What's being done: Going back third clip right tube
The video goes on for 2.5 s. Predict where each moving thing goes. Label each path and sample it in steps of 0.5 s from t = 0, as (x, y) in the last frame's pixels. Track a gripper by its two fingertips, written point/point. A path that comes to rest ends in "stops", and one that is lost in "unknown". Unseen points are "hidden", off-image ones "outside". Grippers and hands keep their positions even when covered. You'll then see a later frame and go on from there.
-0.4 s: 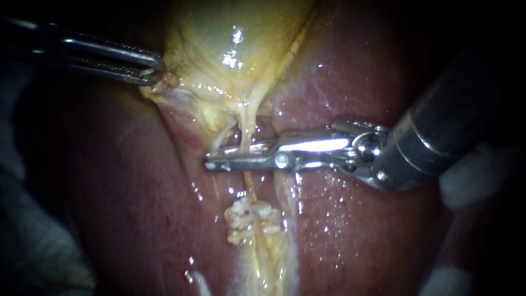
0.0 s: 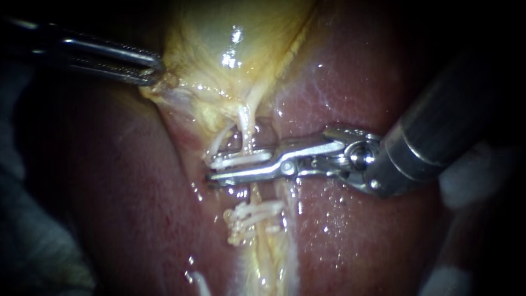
white surgical clip: (241, 160) (245, 154) (253, 152) (248, 152) (250, 153) (254, 154)
yellow-green gallbladder: (233, 56) (233, 56) (233, 56) (233, 56) (238, 58) (243, 59)
left gripper: (164, 62)/(156, 81) (164, 62)/(156, 81) (164, 62)/(156, 81) (164, 62)/(156, 81) (172, 66)/(164, 84) (180, 70)/(172, 88)
right gripper: (211, 165)/(207, 178) (224, 156)/(224, 176) (242, 149)/(239, 179) (286, 135)/(282, 180) (309, 135)/(308, 186) (321, 137)/(325, 192)

